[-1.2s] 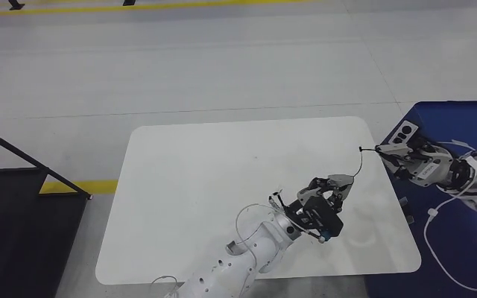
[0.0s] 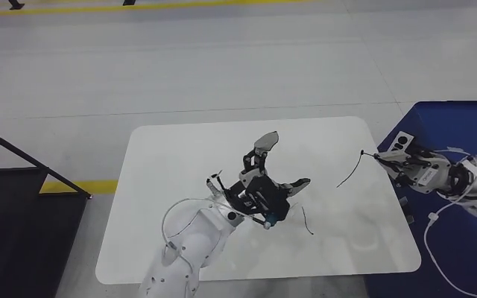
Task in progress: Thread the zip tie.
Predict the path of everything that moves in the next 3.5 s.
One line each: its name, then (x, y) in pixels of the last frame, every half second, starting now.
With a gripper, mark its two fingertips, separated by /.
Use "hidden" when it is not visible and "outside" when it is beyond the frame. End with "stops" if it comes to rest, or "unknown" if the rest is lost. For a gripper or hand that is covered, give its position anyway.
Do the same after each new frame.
black zip tie: (356, 165) (331, 229) (326, 195) (293, 200) (283, 203) stops
robot's left gripper: (274, 130)/(311, 184) (273, 129)/(311, 183) (273, 129)/(311, 183) (250, 123)/(301, 171) stops
robot's right gripper: (375, 156)/(374, 157) (350, 206)/(350, 207) (349, 172)/(349, 173) (301, 188)/(301, 188) (285, 190)/(285, 192) (320, 123)/(305, 165) (388, 124)/(335, 154) (388, 124)/(335, 154)

